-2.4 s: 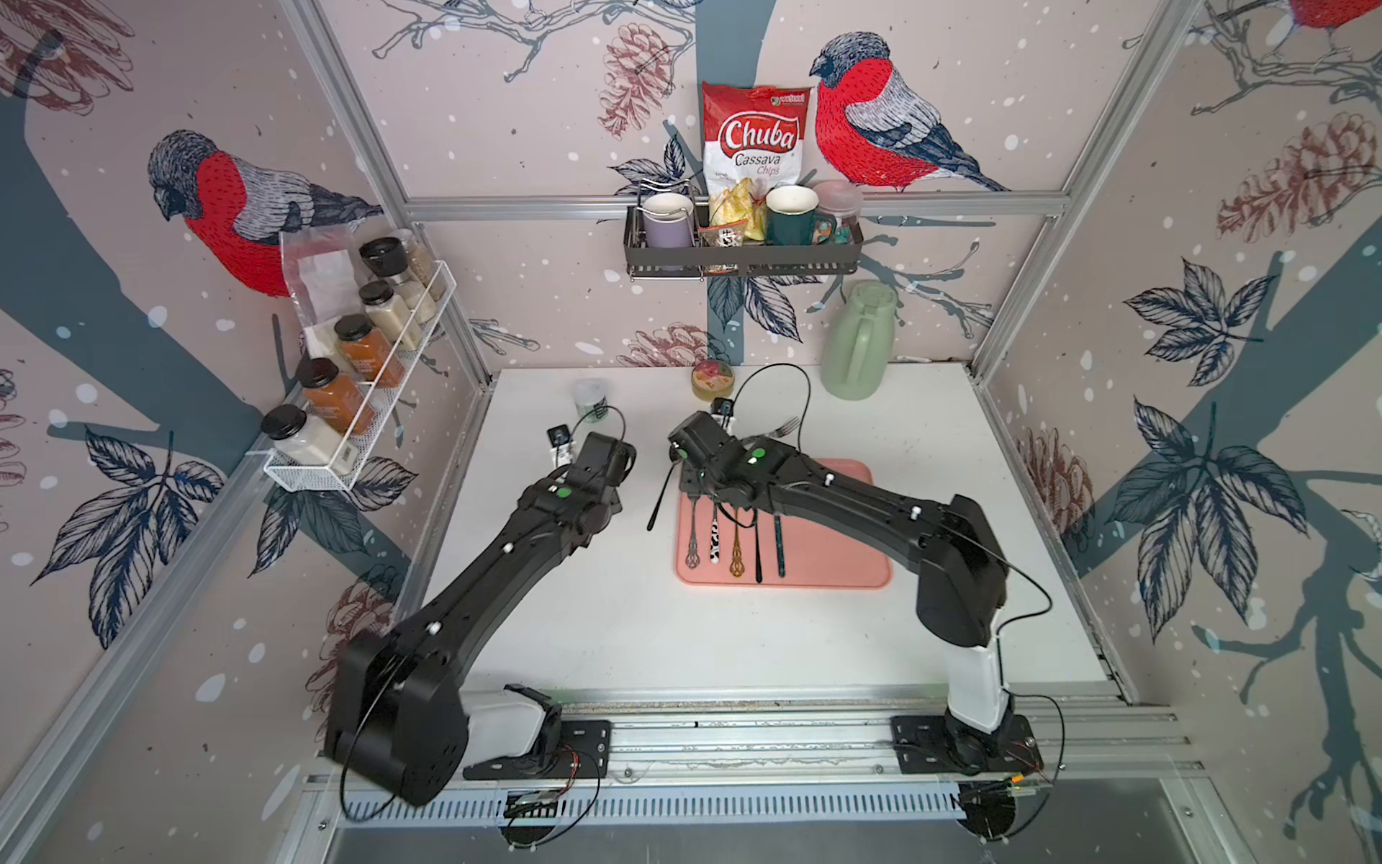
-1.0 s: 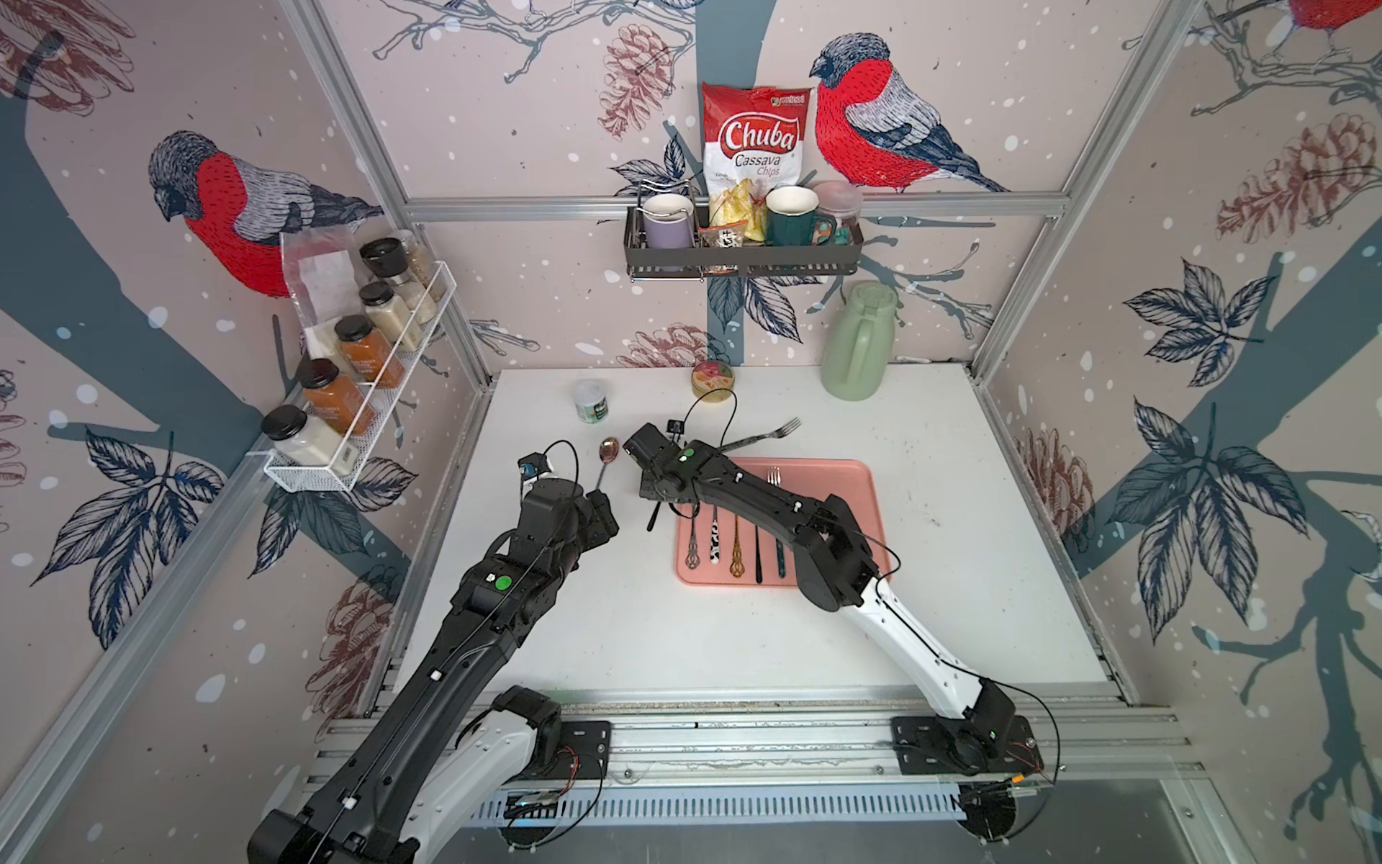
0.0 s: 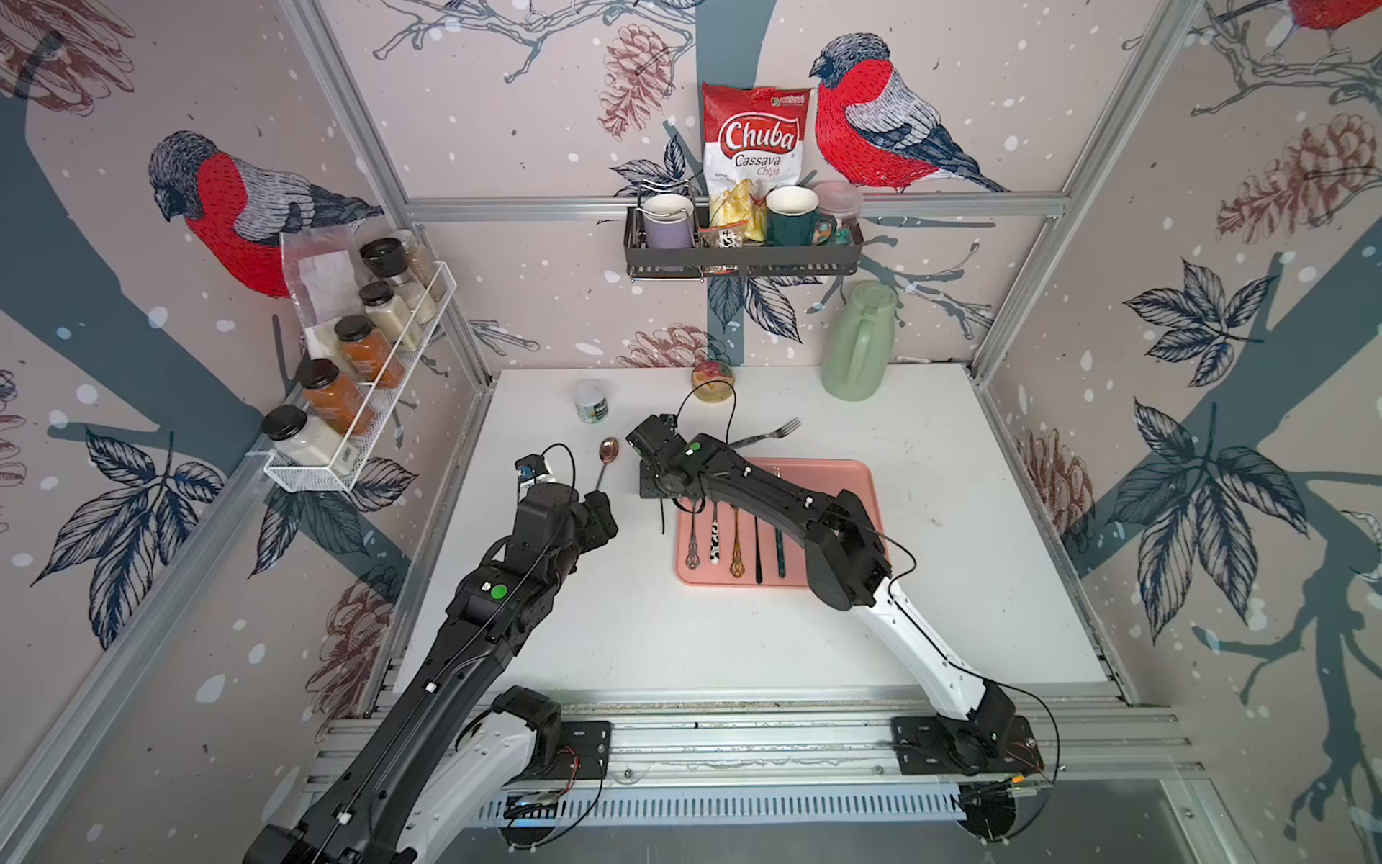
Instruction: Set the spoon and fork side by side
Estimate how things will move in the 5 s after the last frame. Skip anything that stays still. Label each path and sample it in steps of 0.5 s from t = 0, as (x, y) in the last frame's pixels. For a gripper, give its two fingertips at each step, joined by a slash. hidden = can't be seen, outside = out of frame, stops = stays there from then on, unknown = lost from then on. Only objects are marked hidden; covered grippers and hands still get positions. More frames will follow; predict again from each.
black spoon: (661, 486) (703, 476) (781, 511) (806, 534) stops
robot's left gripper: (564, 513)/(605, 497) (565, 513)/(606, 497) (581, 518)/(621, 502) (595, 514)/(636, 501) (597, 501)/(639, 488) (607, 493)/(649, 481) (605, 492)/(648, 481) (602, 493)/(645, 482) (600, 495)/(644, 484) (602, 499)/(645, 488) (646, 459)/(689, 459)
robot's right gripper: (657, 482)/(658, 482) (685, 466)/(686, 466) (796, 514)/(797, 514) (805, 535)/(806, 535) (798, 531)/(800, 532) (802, 527)/(817, 532) (796, 523)/(807, 525) (801, 524)/(806, 524) (801, 522)/(805, 522) (796, 518)/(801, 518) (799, 498)/(817, 500)

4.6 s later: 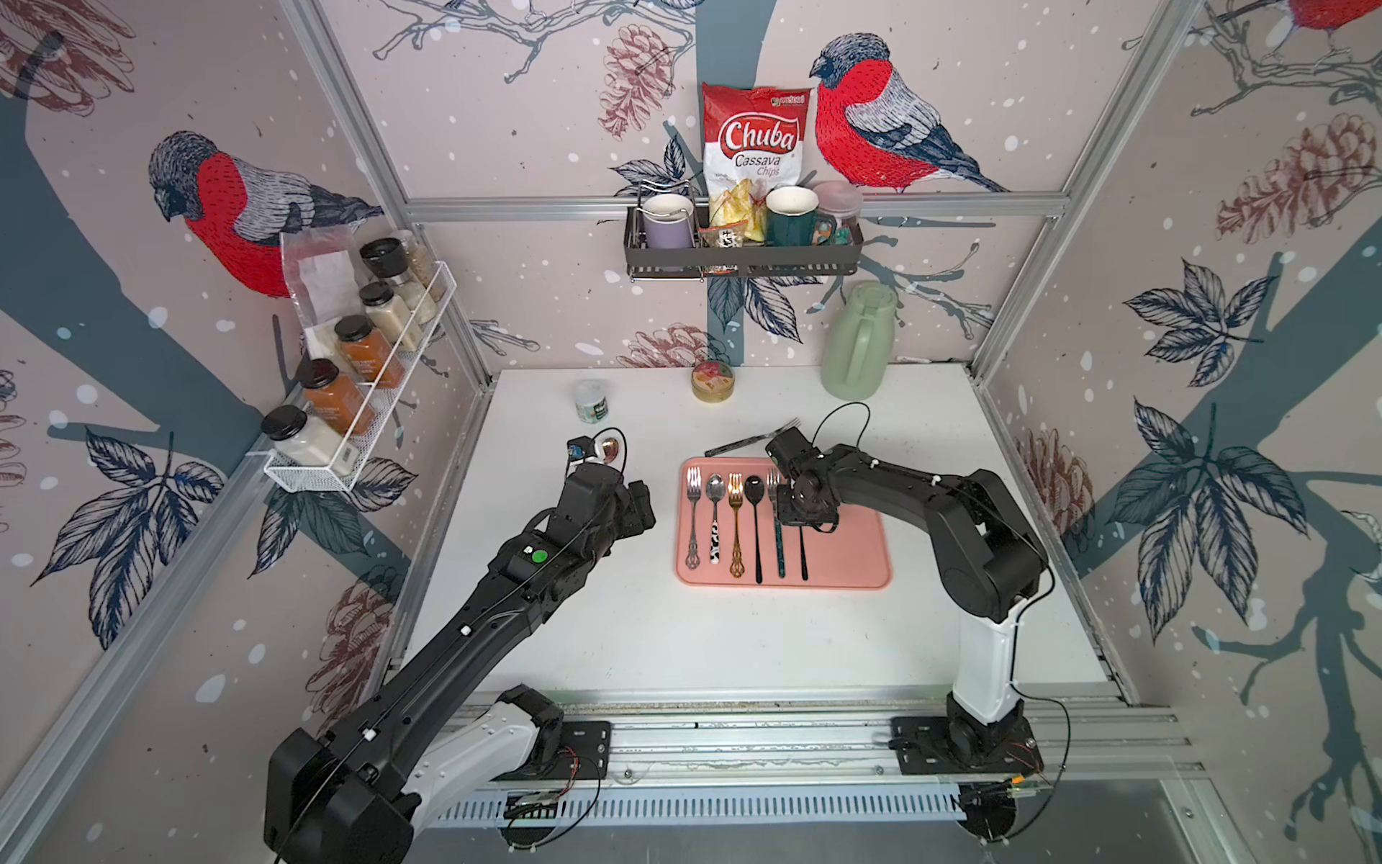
silver fork with grey handle: (754, 436) (754, 436) (754, 436) (754, 436) (754, 436) (736, 423) (740, 393) (750, 404) (778, 443) (792, 451) (805, 454)
robot's left gripper: (603, 500)/(646, 490) (661, 449)/(702, 453) (724, 425)/(746, 435) (726, 439)/(747, 452) (725, 444)/(739, 451) (718, 438)/(724, 441) (724, 421)/(729, 423) (733, 426)/(738, 427) (766, 490)/(771, 491) (784, 501)/(789, 502) (791, 506)/(797, 507)
robot's right gripper: (793, 517)/(801, 517) (805, 496)/(823, 499) (824, 507)/(842, 510) (824, 506)/(841, 510) (833, 499)/(851, 503) (834, 500)/(852, 504) (839, 491)/(855, 500) (831, 466)/(842, 478) (805, 471)/(812, 479) (787, 482)/(795, 490) (802, 474)/(814, 486)

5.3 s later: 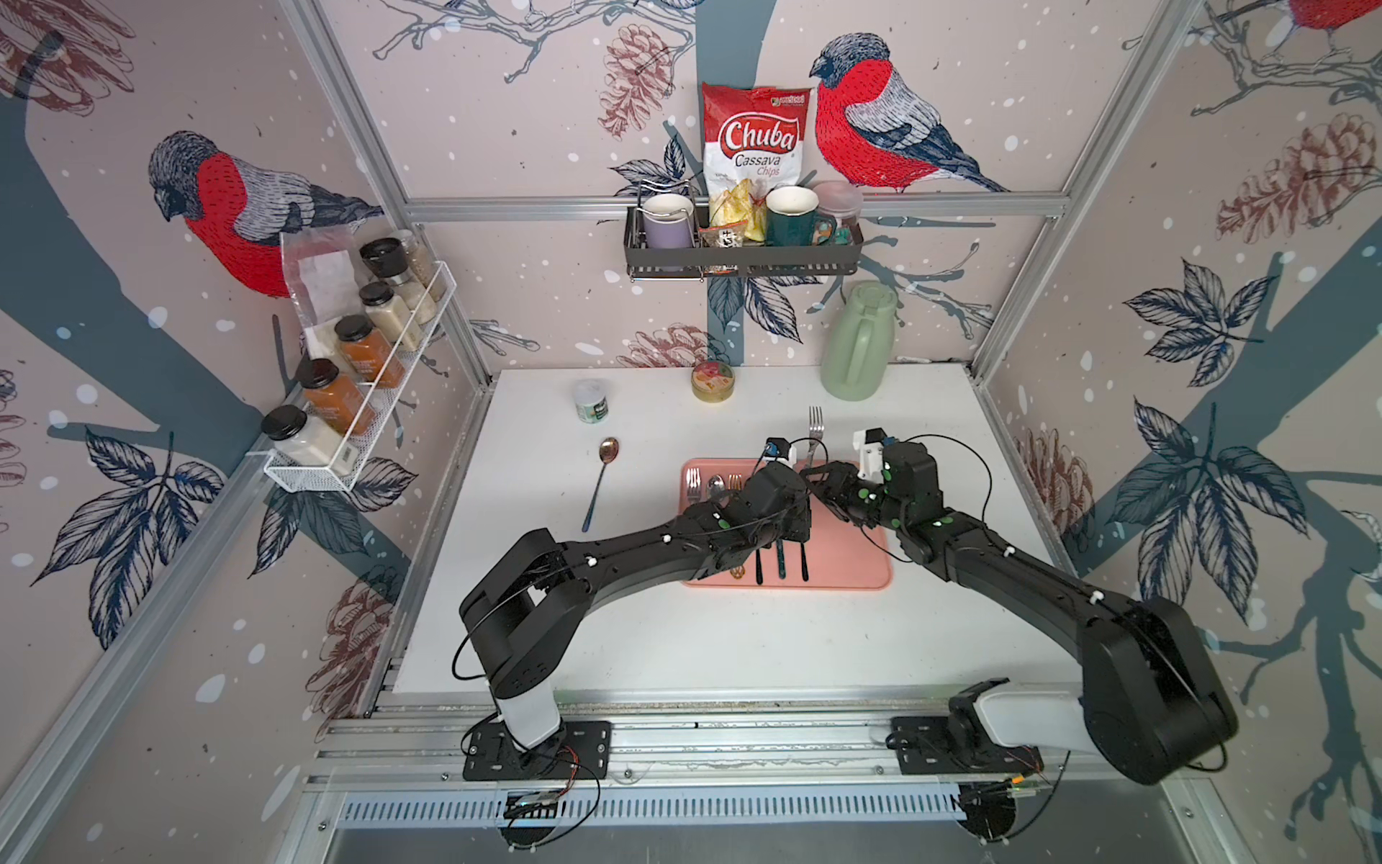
silver fork with grey handle: (812, 456) (821, 458) (831, 514) (832, 528) (835, 531) (832, 530) (826, 528) stops
robot's left gripper: (800, 504)/(806, 505) (797, 500)/(822, 504) (761, 497)/(792, 501) (753, 499)/(784, 503) (751, 500)/(782, 504) (749, 502)/(779, 506) (741, 503)/(771, 507) (670, 484)/(703, 483) (580, 495)/(612, 489) (583, 485)/(603, 481) (599, 489)/(605, 488)
robot's right gripper: (800, 475)/(810, 485) (811, 476)/(813, 477) (828, 519)/(829, 520) (829, 538)/(830, 540) (831, 535)/(842, 543) (830, 531)/(843, 537) (817, 524)/(830, 528) (811, 519)/(824, 523) (828, 508)/(845, 511) (838, 510)/(856, 514) (841, 511)/(859, 516)

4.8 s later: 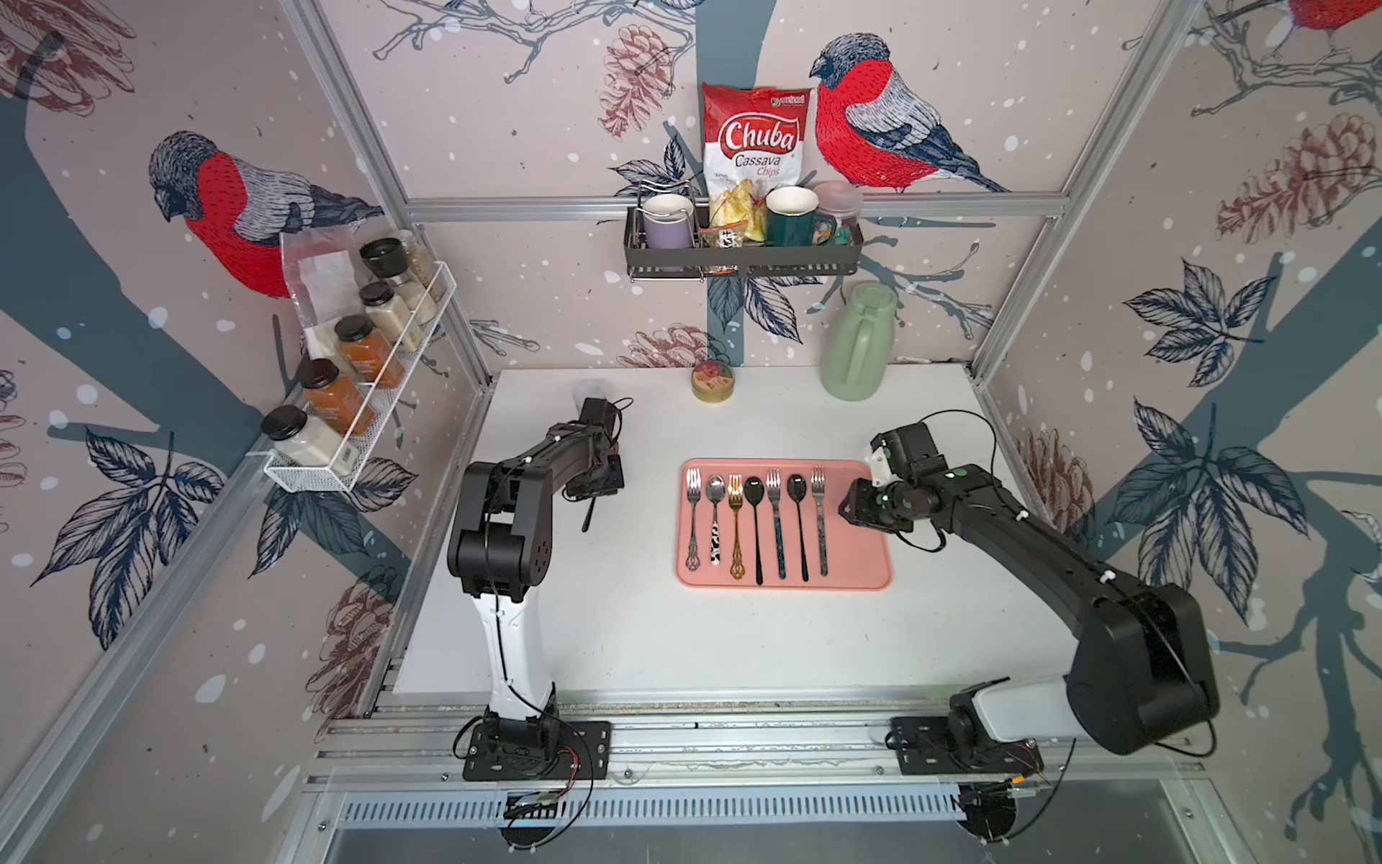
copper spoon with blue handle: (600, 484) (605, 487) (711, 495) (802, 502) (835, 511) (845, 516) (850, 513) (865, 527) (877, 546) (861, 535) (855, 534)
robot's left gripper: (591, 491)/(606, 489) (597, 496)/(600, 495) (710, 492)/(713, 492) (805, 509)/(807, 509) (839, 518)/(840, 519) (846, 521)/(847, 521) (850, 517)/(851, 517) (815, 509)/(837, 509) (770, 502)/(795, 505) (760, 507)/(785, 509) (756, 508)/(781, 511)
robot's right gripper: (840, 510)/(857, 515) (841, 513)/(857, 519) (869, 508)/(881, 519) (879, 504)/(888, 518) (842, 491)/(854, 506) (852, 488)/(863, 500) (839, 495)/(842, 498) (857, 504)/(858, 504) (870, 536)/(872, 537) (845, 523)/(846, 524) (841, 512)/(851, 518)

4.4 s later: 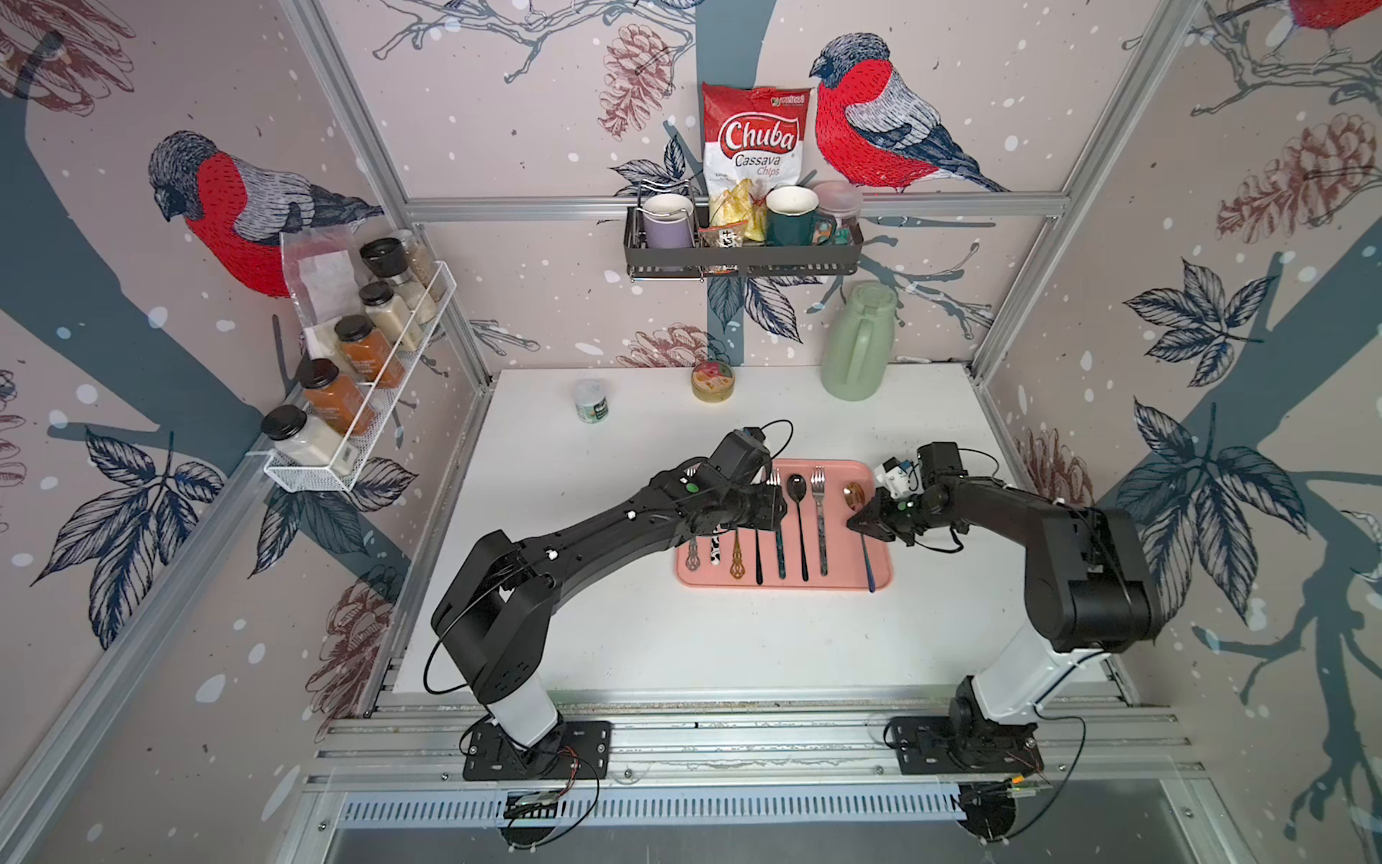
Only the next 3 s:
robot's left gripper: (762, 506)/(787, 509) (756, 508)/(781, 511) (755, 511)/(779, 514) (747, 507)/(772, 510) (623, 466)/(669, 464) (517, 505)/(570, 496) (520, 497)/(572, 488)
robot's right gripper: (848, 525)/(849, 526) (841, 513)/(848, 518) (846, 514)/(857, 520) (836, 505)/(848, 510) (859, 479)/(877, 484) (899, 475)/(941, 484) (905, 484)/(953, 492)

